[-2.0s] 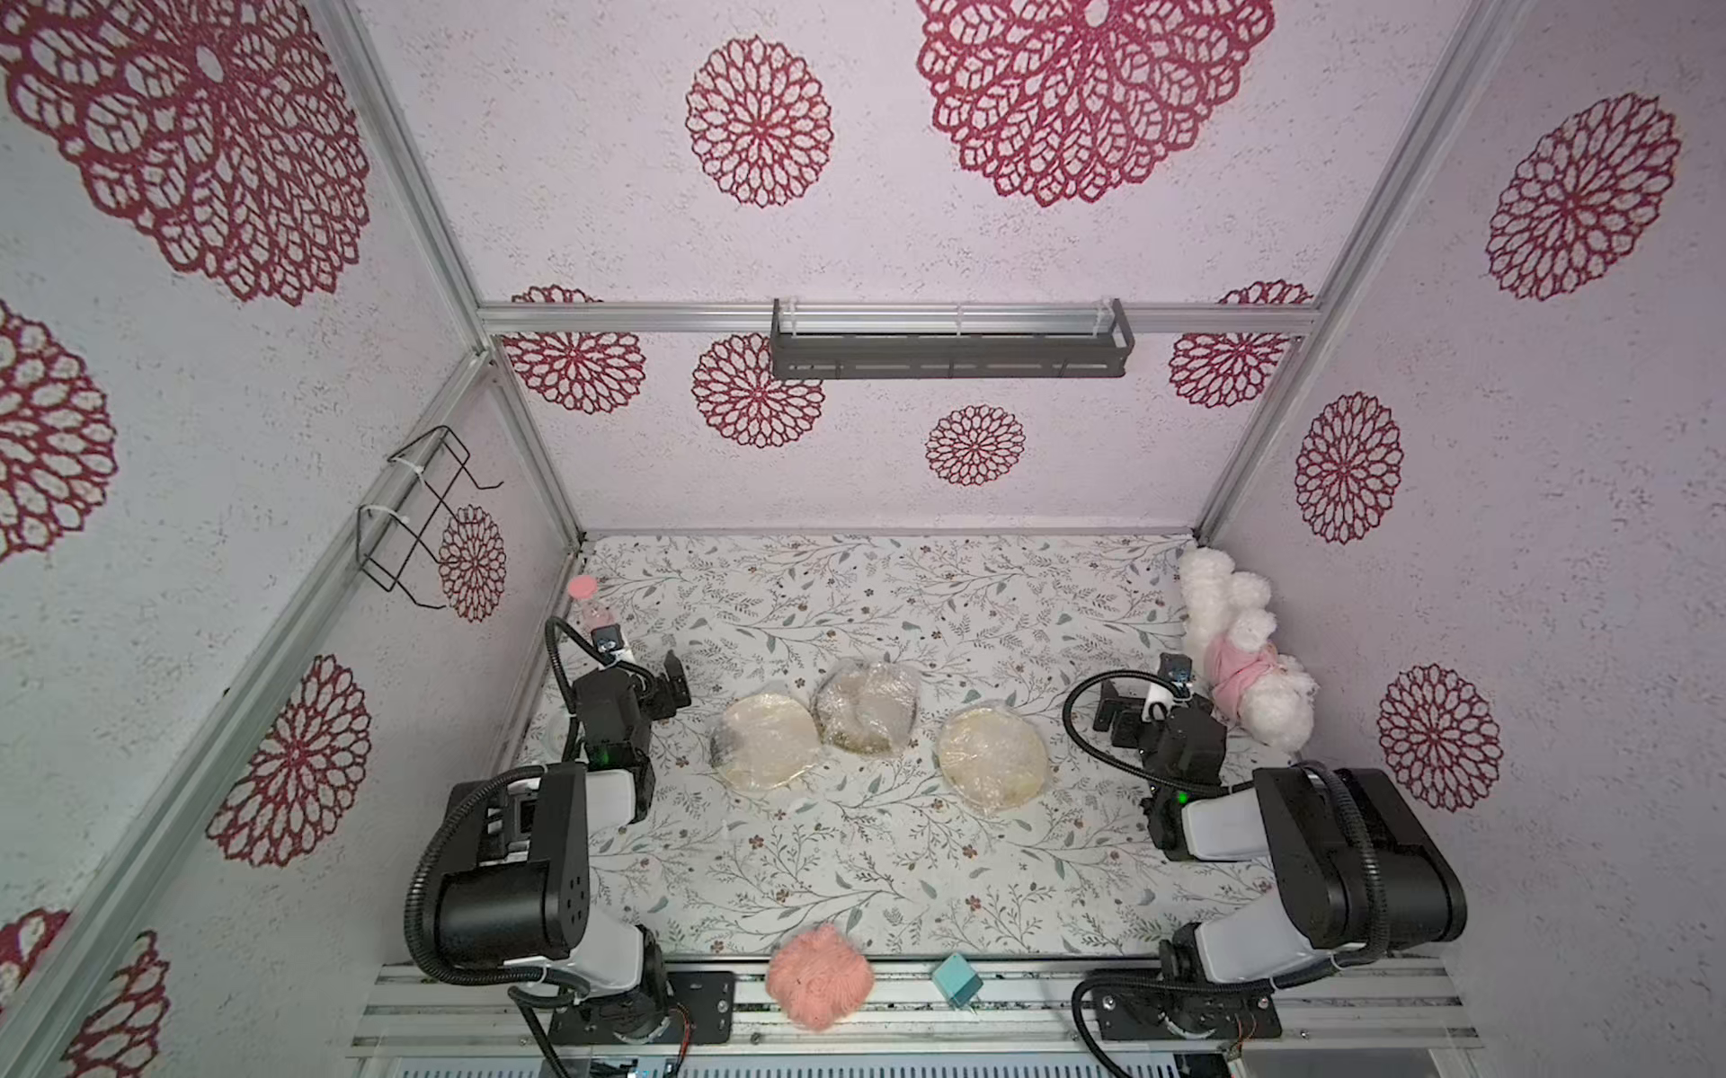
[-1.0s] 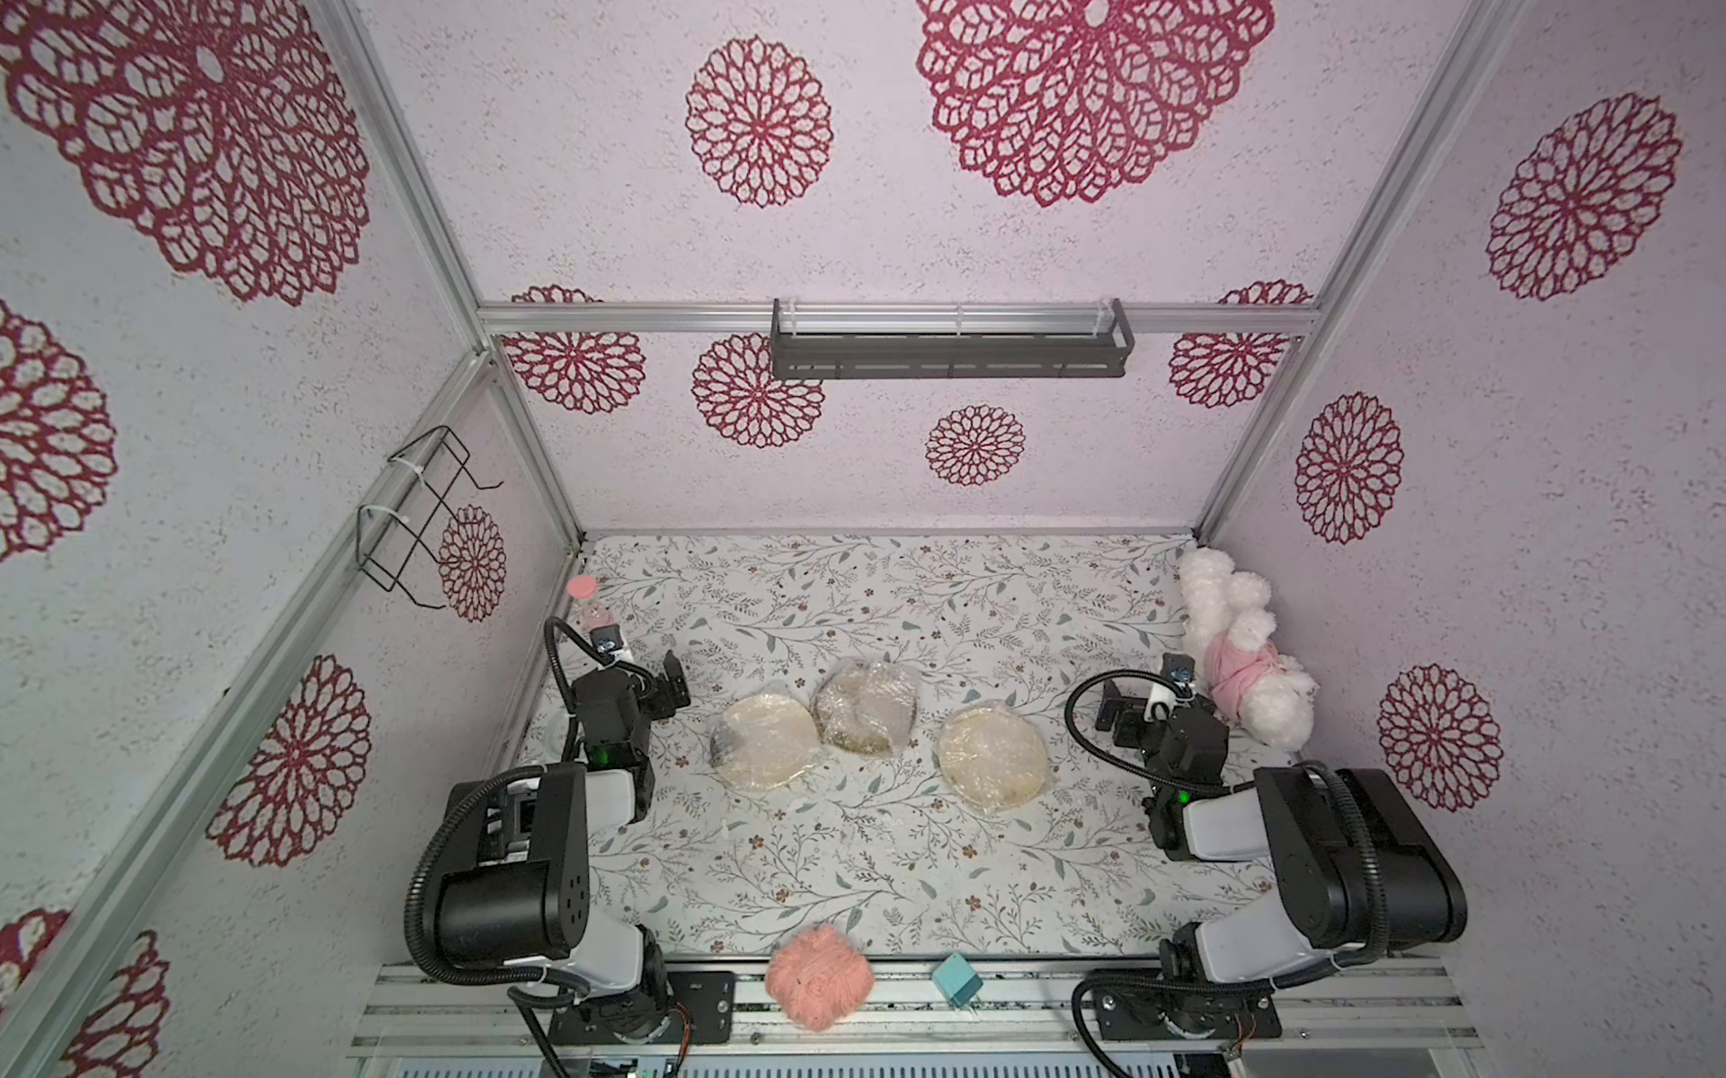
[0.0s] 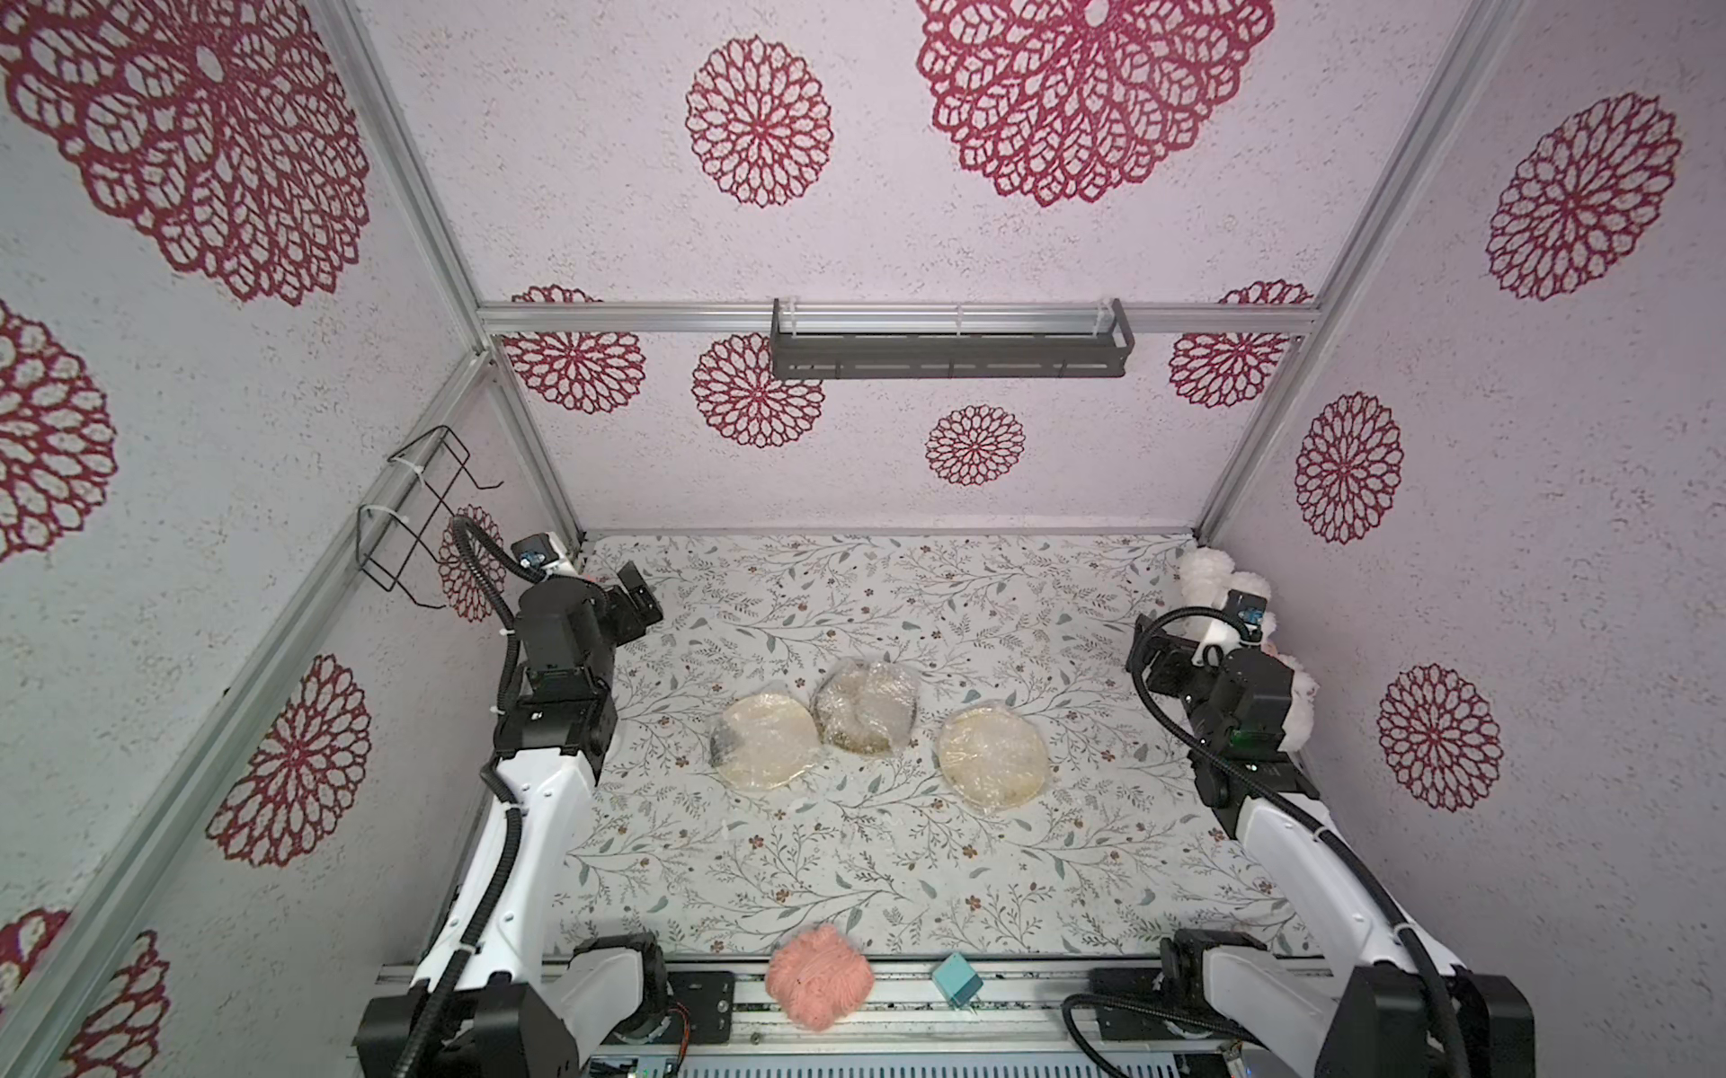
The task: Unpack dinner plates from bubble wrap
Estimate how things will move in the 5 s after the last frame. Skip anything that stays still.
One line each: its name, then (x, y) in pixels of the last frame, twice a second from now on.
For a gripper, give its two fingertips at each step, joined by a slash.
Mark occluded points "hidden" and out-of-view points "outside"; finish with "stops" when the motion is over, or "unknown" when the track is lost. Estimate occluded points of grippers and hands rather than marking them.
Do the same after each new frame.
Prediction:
robot's left gripper: (562, 600)/(634, 569) (686, 671)/(747, 638) (817, 675)/(873, 652) (898, 725)/(944, 702) (923, 765)/(963, 745) (931, 776)/(964, 760) (941, 773)/(965, 761) (948, 770)/(954, 766) (941, 771)/(953, 766) (924, 772)/(950, 762) (949, 777)/(975, 769)
robot's right gripper: (1139, 619)/(1210, 637) (1081, 669)/(1133, 686) (1042, 744)/(1092, 755) (1028, 762)/(1077, 763) (1014, 756)/(1060, 751) (1000, 759)/(1046, 750) (990, 769)/(1035, 758) (987, 773)/(1039, 758) (983, 786)/(1034, 768) (993, 773)/(1018, 766) (985, 769)/(1013, 764)

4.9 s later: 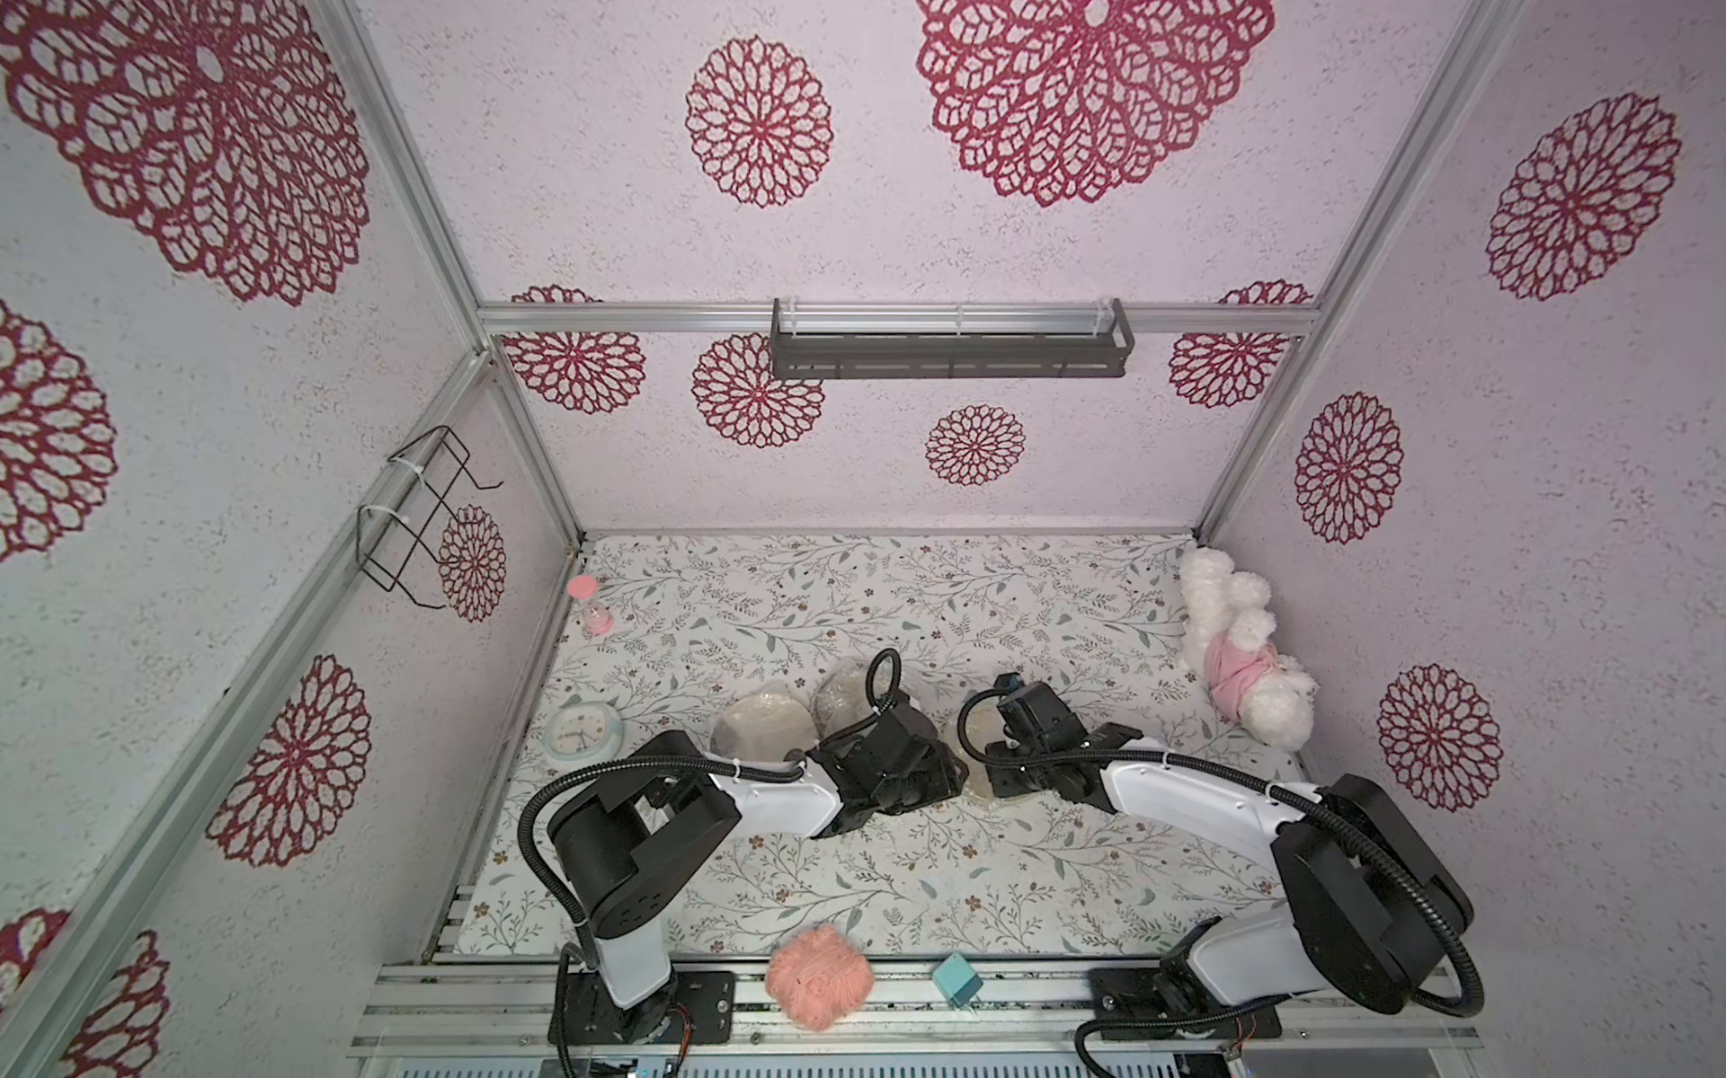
robot's left gripper: (941, 780)/(967, 771) (950, 787)/(972, 780) (957, 784)/(975, 777) (956, 782)/(965, 779) (952, 778)/(960, 775) (951, 777)/(959, 775) (950, 777)/(957, 774) (950, 777)/(956, 775) (941, 769)/(946, 767) (938, 759)/(943, 757) (933, 755)/(938, 753)
robot's right gripper: (986, 768)/(1012, 764) (997, 756)/(1039, 753) (1008, 774)/(1056, 766) (1011, 782)/(1056, 767) (1001, 790)/(1045, 769) (998, 793)/(1038, 773) (1009, 771)/(1012, 770) (1026, 756)/(1029, 756) (1044, 747)/(1047, 748) (1070, 756)/(1073, 757) (1092, 726)/(1116, 739)

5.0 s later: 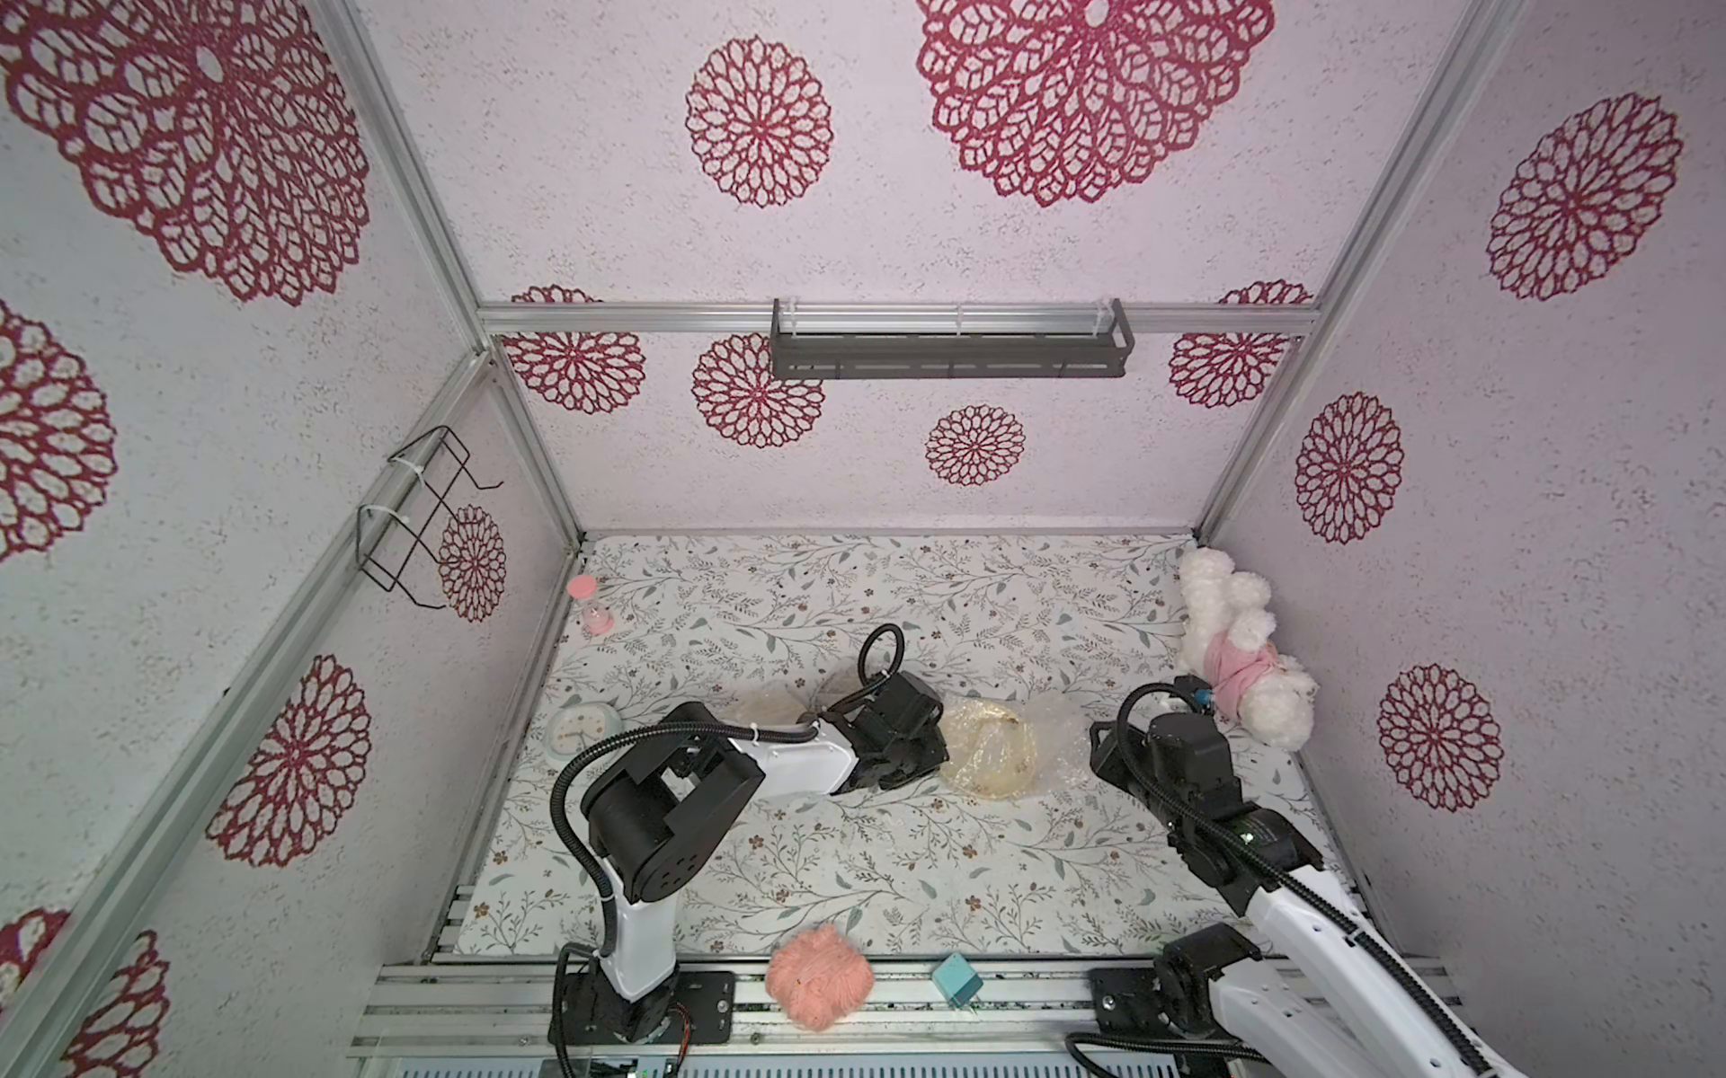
clear bubble wrap sheet: (1009, 749) (1011, 747) (1011, 736) (1014, 730) (1017, 724) (1020, 719) stops
robot's left gripper: (933, 755)/(938, 753) (934, 753)/(938, 751) (941, 737)/(945, 734) (952, 724)/(956, 722) (942, 721)/(959, 713) (935, 692)/(980, 667) (943, 702)/(989, 690) (960, 705)/(1006, 697) (972, 704)/(1012, 698) (983, 701)/(1012, 697) (997, 710)/(1004, 710)
robot's right gripper: (1092, 727)/(1116, 739) (1032, 682)/(1060, 694) (1035, 734)/(1062, 746) (1045, 722)/(1069, 735) (1042, 697)/(1066, 709) (1048, 704)/(1085, 724) (1074, 689)/(1109, 714) stops

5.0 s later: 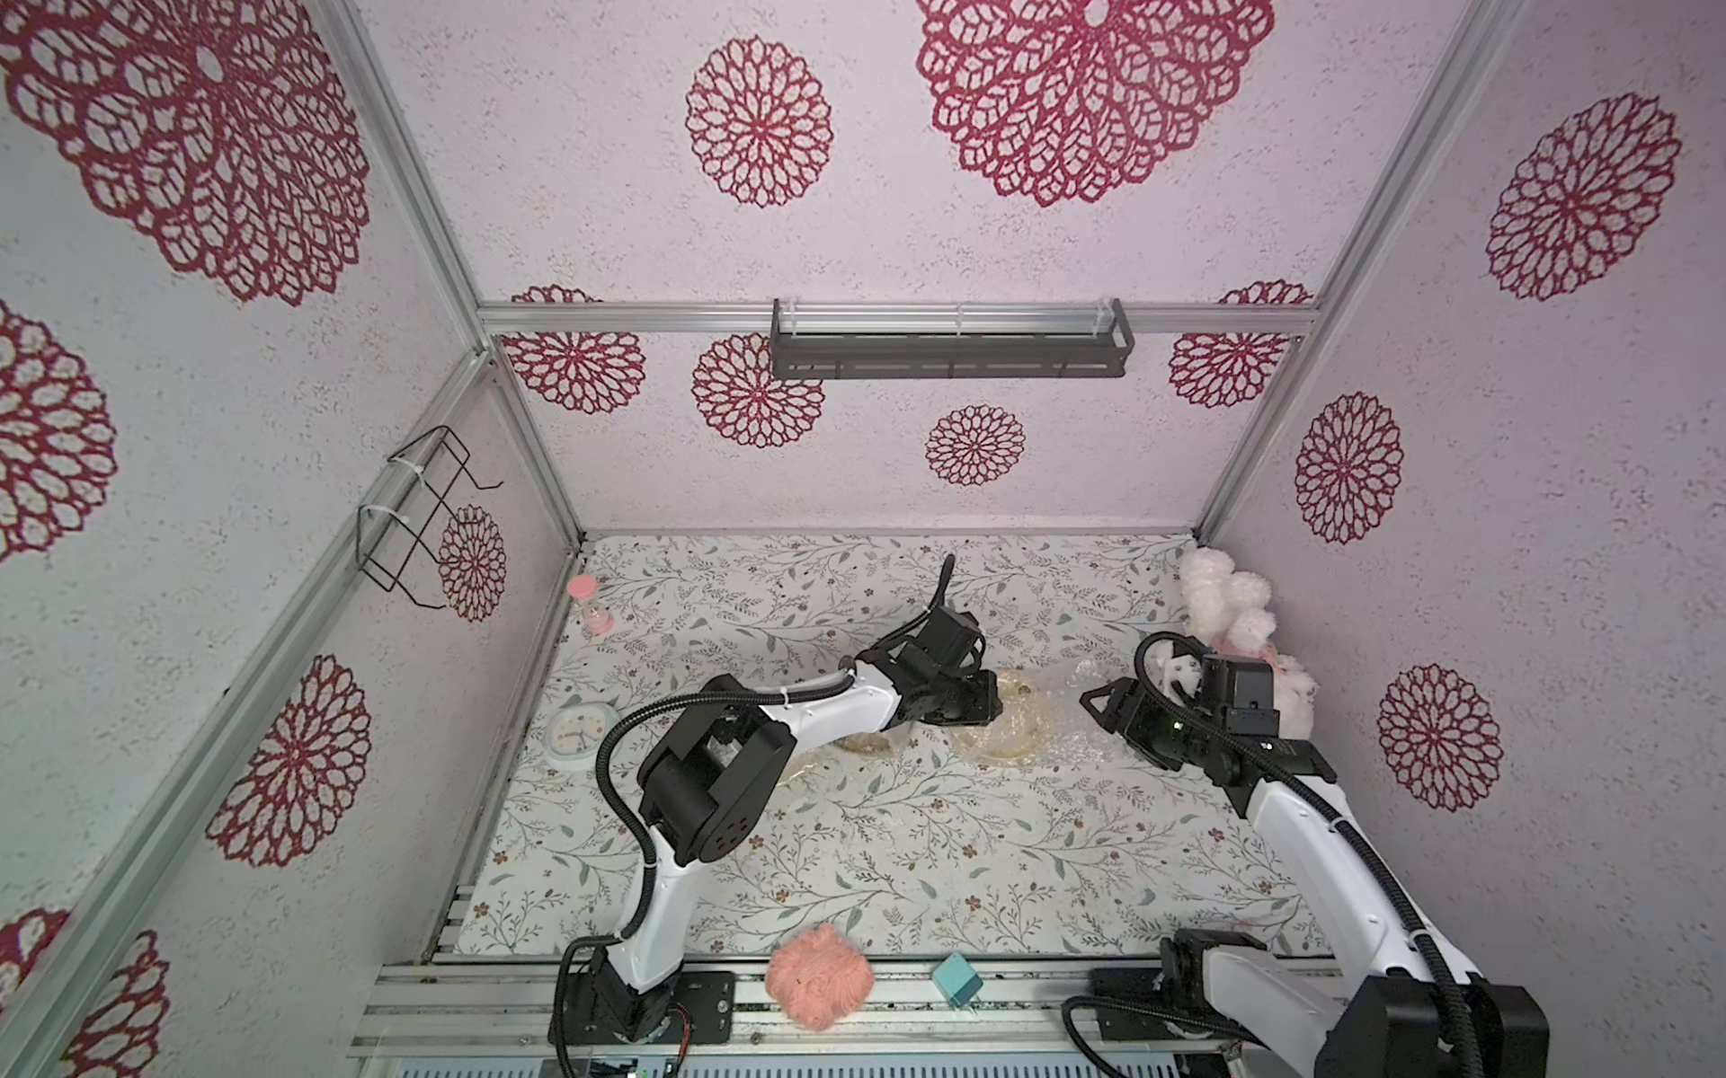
clear bubble wrap sheet: (1027, 714) (1032, 722) (1040, 740) stops
robot's left gripper: (997, 710)/(1004, 710) (1025, 755)/(1038, 758) (993, 756)/(1041, 771) (957, 710)/(1006, 715) (954, 709)/(1005, 716) (955, 723)/(1005, 735) (960, 709)/(1011, 721) (938, 721)/(1003, 728) (936, 716)/(1002, 721) (949, 706)/(1008, 714) (962, 718)/(991, 724)
robot's right gripper: (1083, 698)/(1115, 723) (1087, 673)/(1121, 698) (1048, 709)/(1084, 730) (1042, 748)/(1079, 769) (1040, 749)/(1077, 770) (1052, 743)/(1088, 765) (1061, 735)/(1096, 757) (1069, 730)/(1108, 755) (1066, 708)/(1118, 738) stops

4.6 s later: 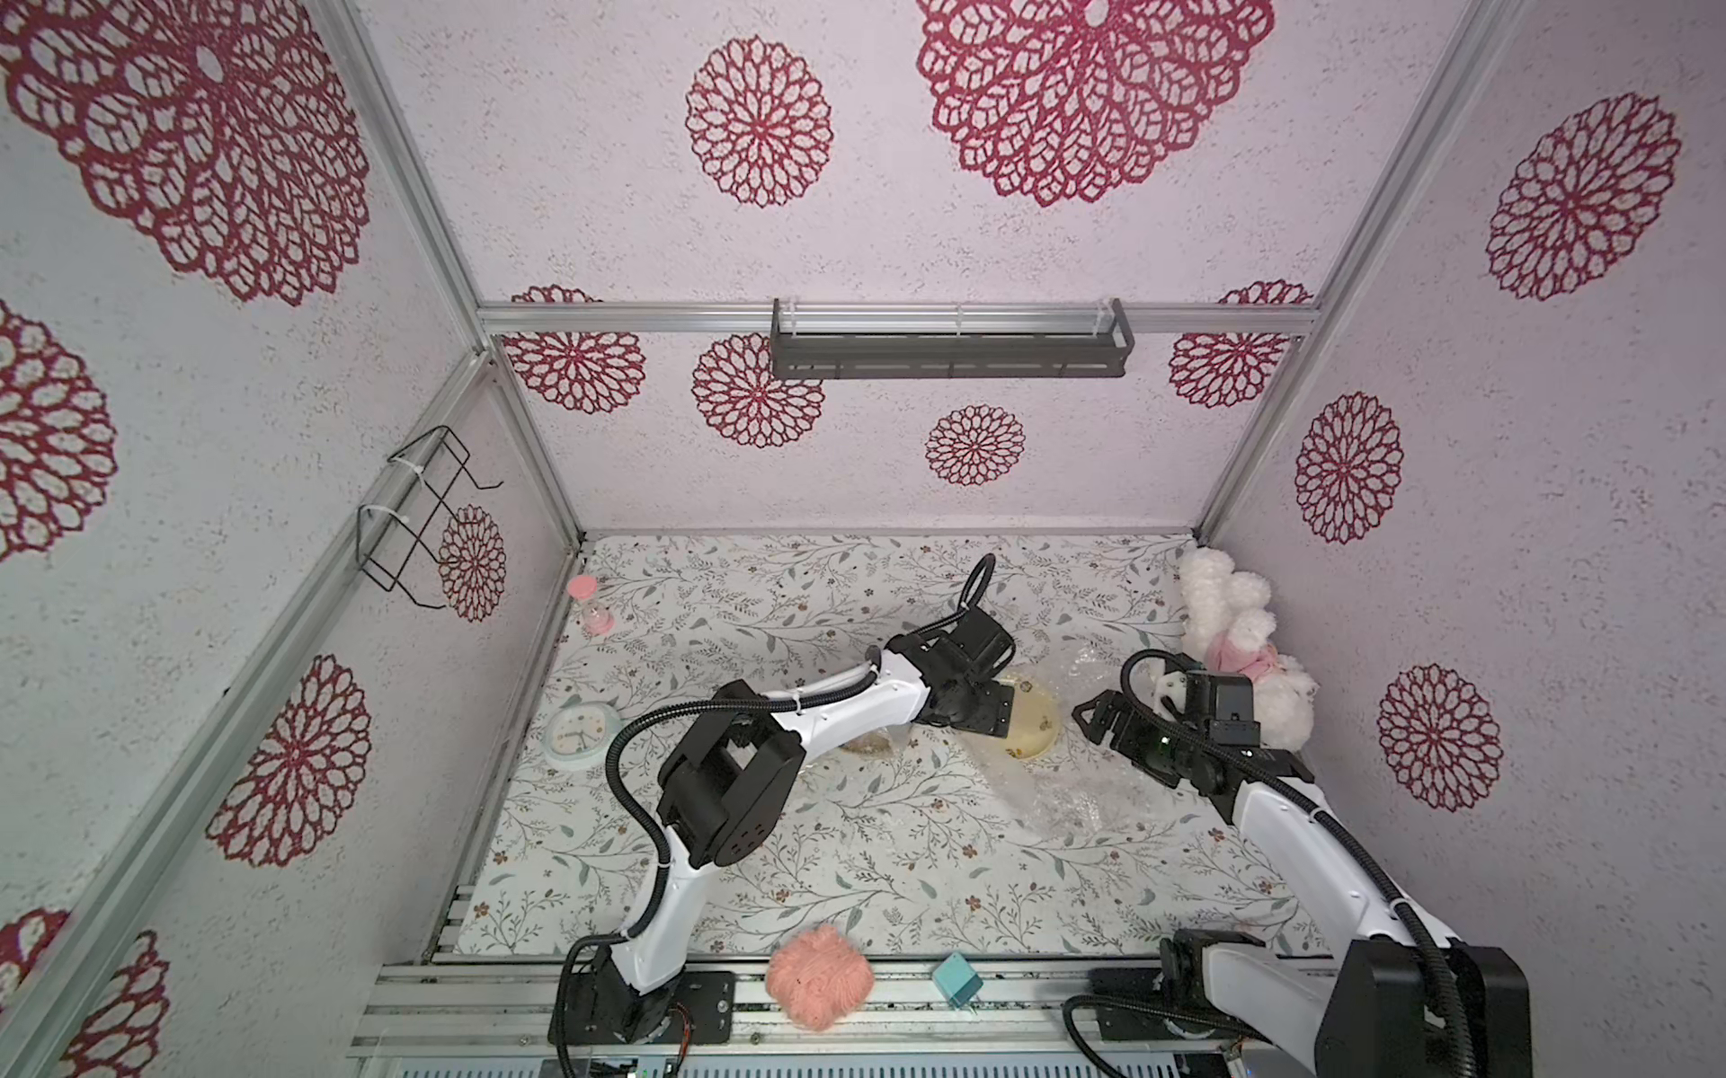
robot's left gripper: (948, 711)/(1004, 719) (966, 719)/(987, 723) (942, 737)/(944, 737) (934, 723)/(937, 724) (941, 699)/(992, 706) (945, 717)/(993, 730) (952, 724)/(964, 728) (938, 724)/(947, 727) (926, 728)/(935, 730) stops
robot's right gripper: (1075, 713)/(1127, 745) (1073, 718)/(1123, 750) (1072, 716)/(1122, 749) (1067, 717)/(1116, 751) (1061, 693)/(1105, 727) (1060, 695)/(1104, 729) (1061, 694)/(1105, 728) (1061, 691)/(1104, 725) (1057, 683)/(1098, 717) (1046, 678)/(1082, 707) (1062, 659)/(1064, 662)

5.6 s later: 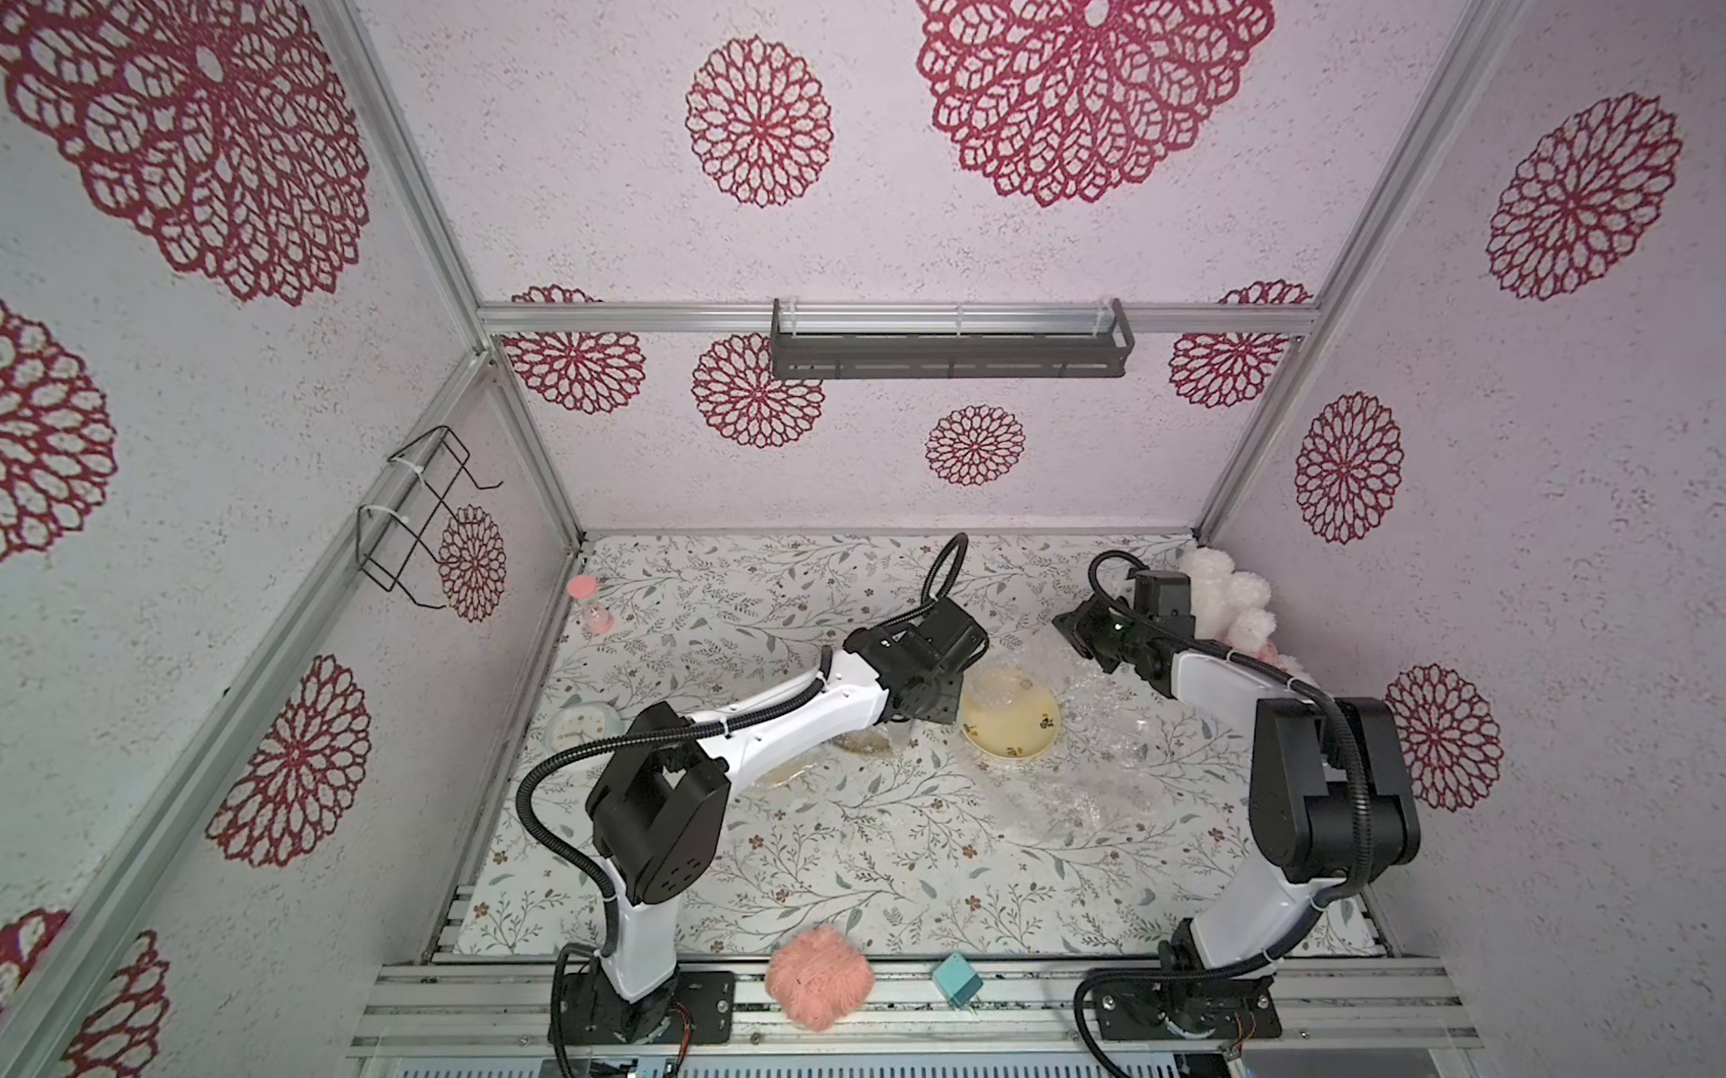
robot's left gripper: (912, 690)/(938, 696) (911, 664)/(945, 672) (965, 629)/(1016, 662) (968, 636)/(1020, 675) (988, 641)/(1042, 676) (985, 647)/(1039, 674) (933, 608)/(987, 618) (907, 610)/(959, 610) (883, 600)/(940, 590) (907, 646)/(966, 633) (928, 654)/(987, 642)
robot's right gripper: (1055, 617)/(1058, 620) (1054, 598)/(1058, 606) (1057, 569)/(1066, 591) (1043, 564)/(1056, 588) (1040, 555)/(1056, 581) (1063, 559)/(1086, 584) (1068, 652)/(1100, 678) (1062, 699)/(1100, 731) (1048, 704)/(1081, 735) (1046, 700)/(1073, 727) (1045, 702)/(1061, 719)

